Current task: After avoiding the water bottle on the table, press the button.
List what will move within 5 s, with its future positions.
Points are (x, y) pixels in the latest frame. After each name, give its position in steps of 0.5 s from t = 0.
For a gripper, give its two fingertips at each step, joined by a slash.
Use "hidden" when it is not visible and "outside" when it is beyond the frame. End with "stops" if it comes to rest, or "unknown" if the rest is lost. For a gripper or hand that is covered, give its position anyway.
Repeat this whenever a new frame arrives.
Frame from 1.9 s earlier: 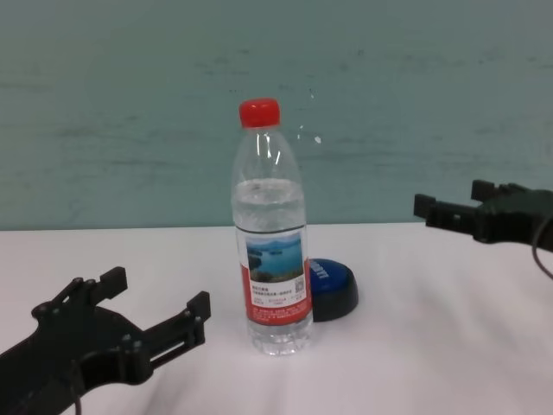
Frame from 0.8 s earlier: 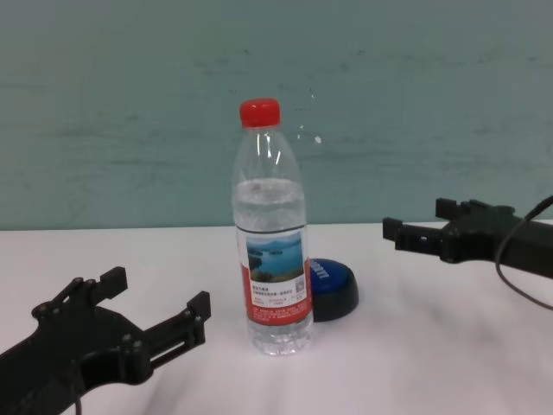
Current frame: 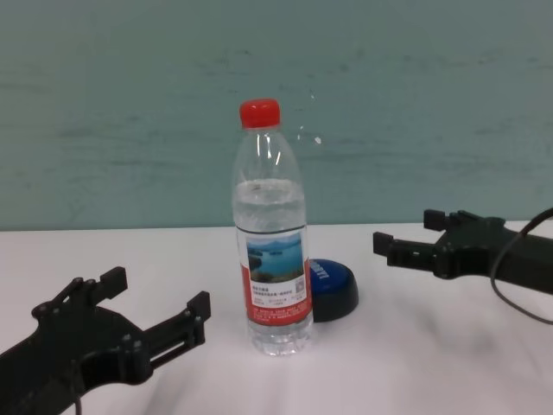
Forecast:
robot's right gripper: (373, 231)/(421, 212) (374, 228)/(421, 210) (366, 215)/(413, 197) (354, 211)/(399, 193) (348, 219)/(391, 201) (342, 222)/(385, 204) (334, 225)/(377, 207) (328, 237)/(369, 219) (325, 251)/(366, 233) (324, 255)/(365, 237) (327, 223)/(370, 205)

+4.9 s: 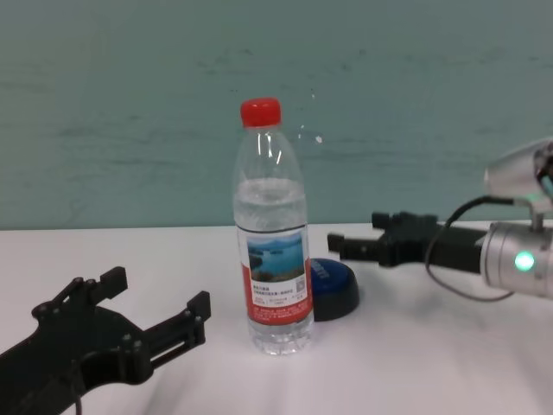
robot's right gripper: (326, 231)/(368, 213) (343, 190)/(387, 175) (376, 167)/(422, 155) (409, 151)/(458, 142) (440, 149)/(492, 144) (433, 175)/(487, 171) (398, 215)/(453, 206) (381, 240)/(439, 227) (378, 252)/(437, 238) (369, 258)/(428, 241) (365, 259)/(424, 240)

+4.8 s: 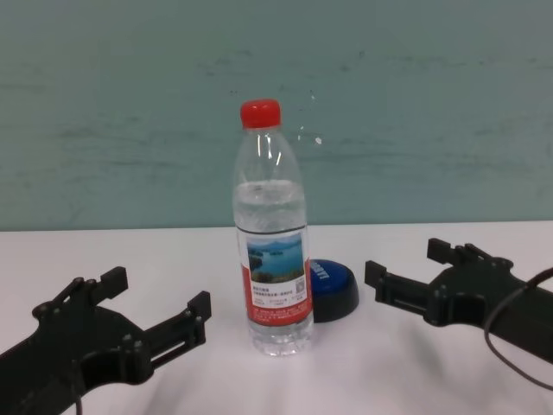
robot's right gripper: (366, 259)/(424, 241) (365, 258)/(424, 239) (371, 257)/(429, 239) (388, 265)/(446, 245) (393, 283)/(451, 261) (395, 295)/(452, 274) (402, 283)/(459, 265) (401, 276)/(460, 254) stops

